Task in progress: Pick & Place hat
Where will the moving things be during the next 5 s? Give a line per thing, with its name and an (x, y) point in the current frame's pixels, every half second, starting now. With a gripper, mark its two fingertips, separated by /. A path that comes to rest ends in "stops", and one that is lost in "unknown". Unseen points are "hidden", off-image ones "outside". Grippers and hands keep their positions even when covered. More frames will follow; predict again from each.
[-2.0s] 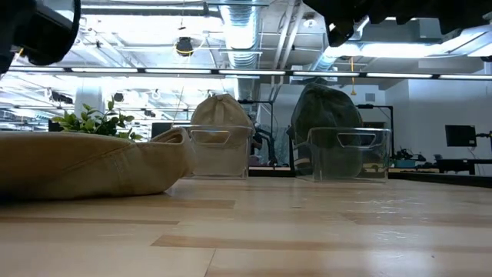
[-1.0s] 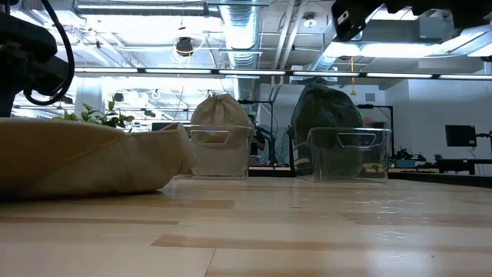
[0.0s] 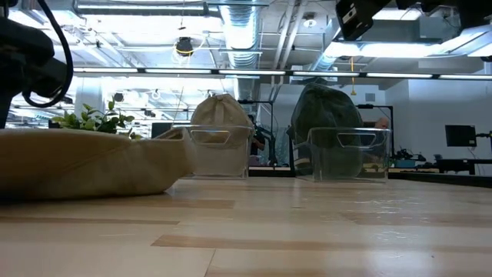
tan baseball cap: (84, 162) (84, 163) (93, 163) (124, 158) (176, 127) (225, 97) (255, 115) (263, 104) (261, 99) (259, 98) (258, 97)
robot's left gripper: outside outside outside (51, 154)/(51, 152) (139, 115)/(139, 115) (176, 83)/(176, 82) (195, 109)/(196, 108) (195, 87)/(195, 86) stops
robot's right gripper: outside outside outside outside outside/(305, 1) (304, 2)/(310, 10) (273, 27)/(280, 30) (235, 62)/(244, 53) (260, 69)/(268, 57) (259, 37)/(269, 27) (252, 15)/(264, 8)

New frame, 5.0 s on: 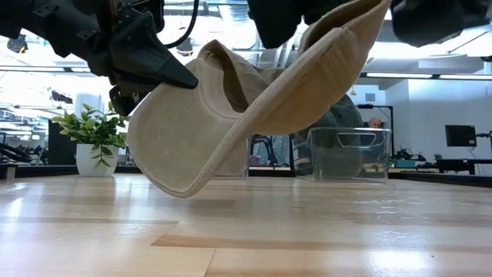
tan baseball cap: (258, 97) (265, 101) (265, 101) (261, 92) (251, 84) (244, 82) (253, 83) (263, 82) (264, 82) (261, 82) (234, 60)
robot's left gripper: (194, 87)/(194, 85) (194, 87)/(194, 85) (195, 85)/(195, 83) (195, 83)/(195, 81) (198, 74)/(198, 71) (198, 73)/(198, 71) (198, 73)/(198, 71) (198, 74)/(198, 71) (198, 74)/(198, 71) (198, 73)/(198, 71) (180, 64)/(179, 60)
robot's right gripper: (252, 15)/(264, 8) (261, 8)/outside (259, 57)/(262, 38) (255, 29)/(264, 16) (251, 47)/(259, 37) (246, 34)/(254, 28) outside outside outside outside outside

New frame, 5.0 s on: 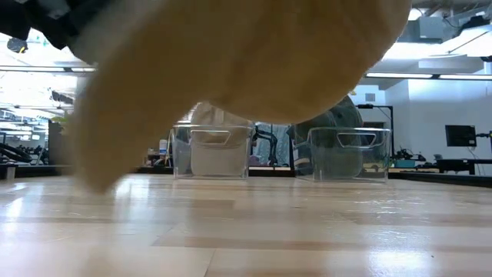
tan baseball cap: (234, 60) (115, 8) (100, 2) hidden hidden hidden hidden hidden hidden hidden hidden
robot's left gripper: (180, 64)/(179, 60) outside outside outside outside outside outside outside outside outside outside

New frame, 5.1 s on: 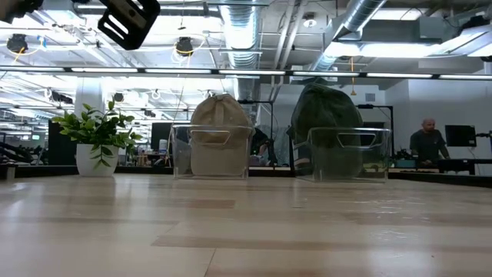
tan baseball cap: hidden (92, 85) (111, 85) (118, 76) (166, 68) (240, 64) (235, 59) (230, 55) (225, 61) (222, 83) (220, 107)
robot's right gripper: outside outside outside outside outside outside outside outside (227, 15)/(227, 15) (223, 42)/(223, 42) (221, 57)/(221, 57)

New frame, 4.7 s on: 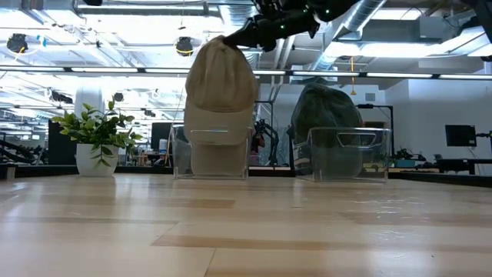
tan baseball cap: (221, 92) (220, 117) (221, 122) (220, 124) stops
robot's left gripper: outside outside outside outside outside outside outside outside outside (184, 3)/outside (152, 46)/(143, 29)
robot's right gripper: (225, 40)/(225, 40) (221, 68)/(221, 68) (225, 71)/(225, 71) (223, 78)/(223, 78) (221, 78)/(221, 78) (218, 78)/(218, 79) (238, 48)/(239, 53) outside/(289, 3) outside outside/(382, 21) (404, 52)/(390, 70)

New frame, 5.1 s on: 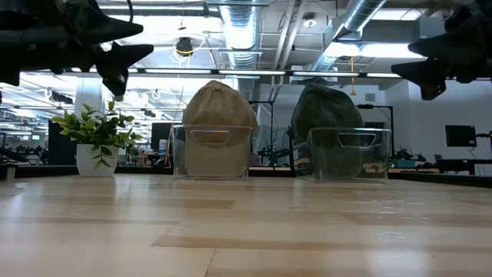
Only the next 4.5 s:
robot's left gripper: (152, 47)/(142, 30) (151, 47)/(141, 30) (148, 31)/(136, 14) outside outside (112, 49)/(96, 36) (106, 53)/(89, 39) (108, 68)/(91, 54) (109, 74)/(91, 61) (109, 73)/(92, 60)

